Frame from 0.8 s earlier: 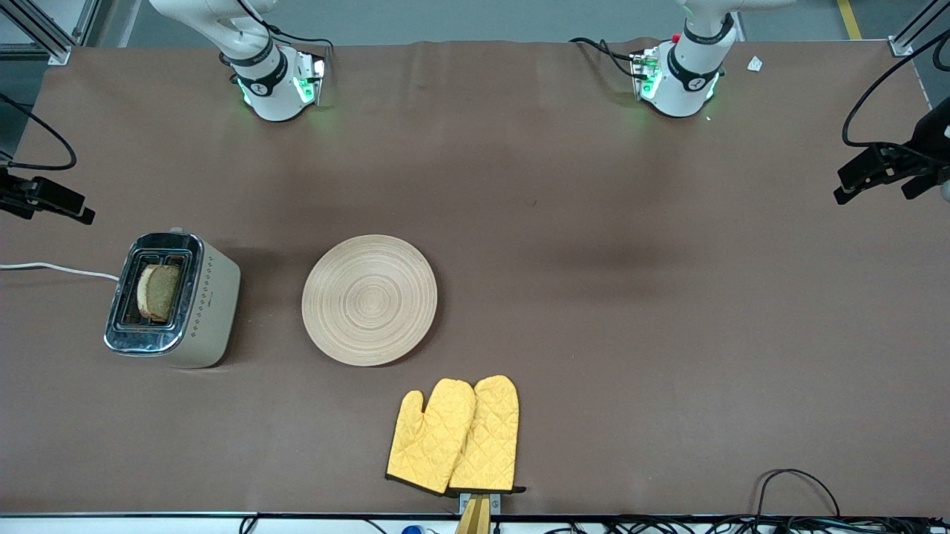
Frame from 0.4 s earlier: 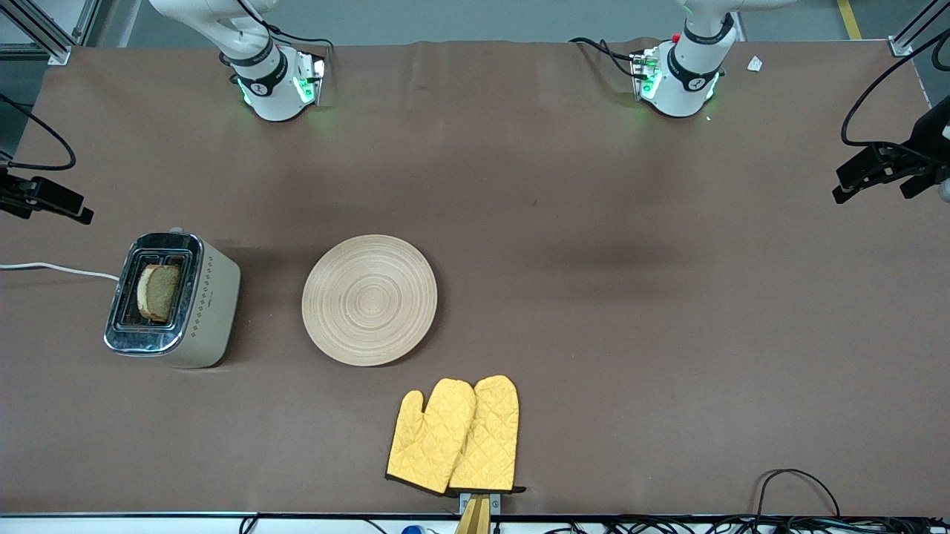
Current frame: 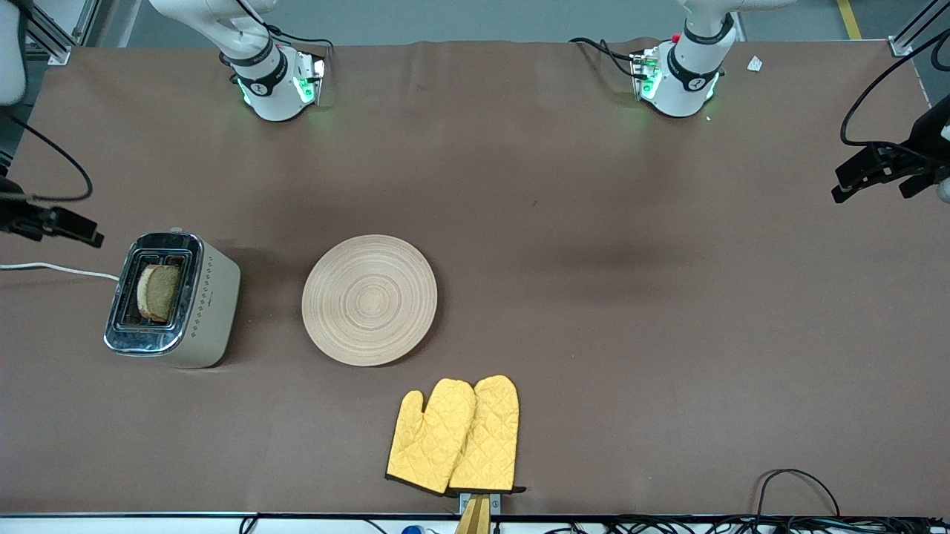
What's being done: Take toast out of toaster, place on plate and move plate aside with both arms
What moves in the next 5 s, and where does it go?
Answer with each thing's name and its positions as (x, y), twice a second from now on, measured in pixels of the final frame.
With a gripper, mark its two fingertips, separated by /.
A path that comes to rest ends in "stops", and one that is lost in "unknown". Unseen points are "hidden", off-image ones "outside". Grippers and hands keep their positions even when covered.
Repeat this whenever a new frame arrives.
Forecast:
slice of toast: (162, 294) (162, 294) (162, 294) (175, 292) (223, 285) (342, 289) (378, 292) (359, 295) stops
robot's left gripper: (838, 198)/(899, 193) (838, 198)/(899, 193) (837, 198)/(899, 193) (835, 195)/(896, 191) (834, 195)/(896, 191) (835, 195)/(896, 191) (828, 198)/(889, 194) (813, 195)/(872, 192) (691, 224)/(728, 226) (525, 273)/(554, 269) (443, 285)/(473, 283)
robot's right gripper: (43, 235)/(98, 241) (91, 281)/(139, 288) (131, 287)/(168, 291) (149, 292)/(156, 292) (182, 273)/(189, 273) (333, 286)/(339, 286) (376, 278)/(381, 278) (322, 287)/(338, 286) (256, 279)/(294, 277) (140, 247)/(186, 248) (95, 231)/(147, 235)

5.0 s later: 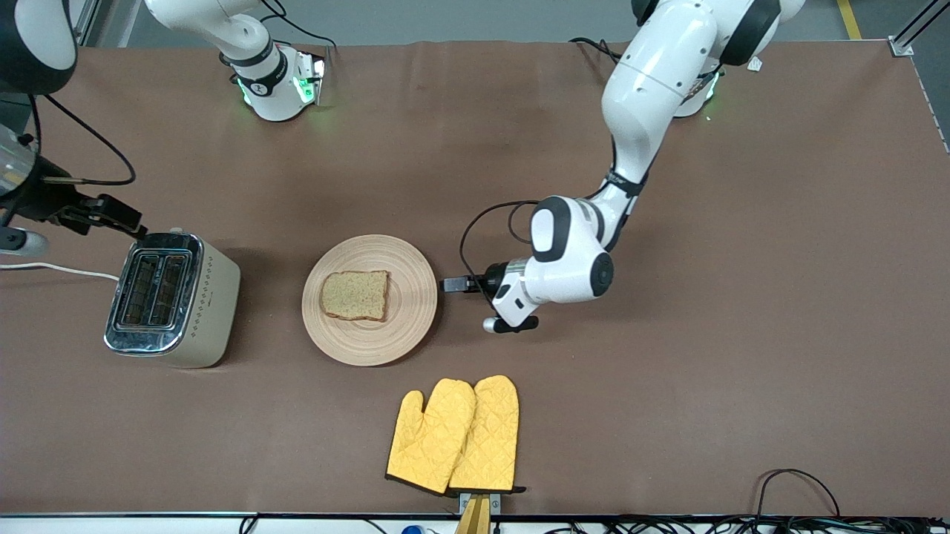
slice of toast: (355, 295) (355, 295) (353, 297) (374, 304) (453, 306) (589, 308) (642, 303) (652, 301) stops
round wooden plate: (370, 300) (370, 300) (367, 301) (387, 309) (469, 312) (609, 314) (663, 309) (672, 307) stops
robot's left gripper: (440, 286)/(471, 284) (419, 286)/(443, 286) (424, 288)/(428, 288) (438, 302)/(441, 303) (530, 307)/(533, 308) (684, 313)/(685, 314) (733, 305)/(734, 306) (737, 301)/(738, 306) (825, 307)/(850, 321) (801, 263)/(852, 273) (828, 210)/(891, 217)
robot's right gripper: (90, 230)/(142, 235) (44, 219)/(97, 228) (15, 188)/(68, 196) outside/(44, 185) outside/(50, 205) (11, 203)/(73, 209) (44, 212)/(105, 217) (36, 218)/(98, 221) (43, 219)/(105, 221) (48, 219)/(110, 220) (51, 219)/(113, 220)

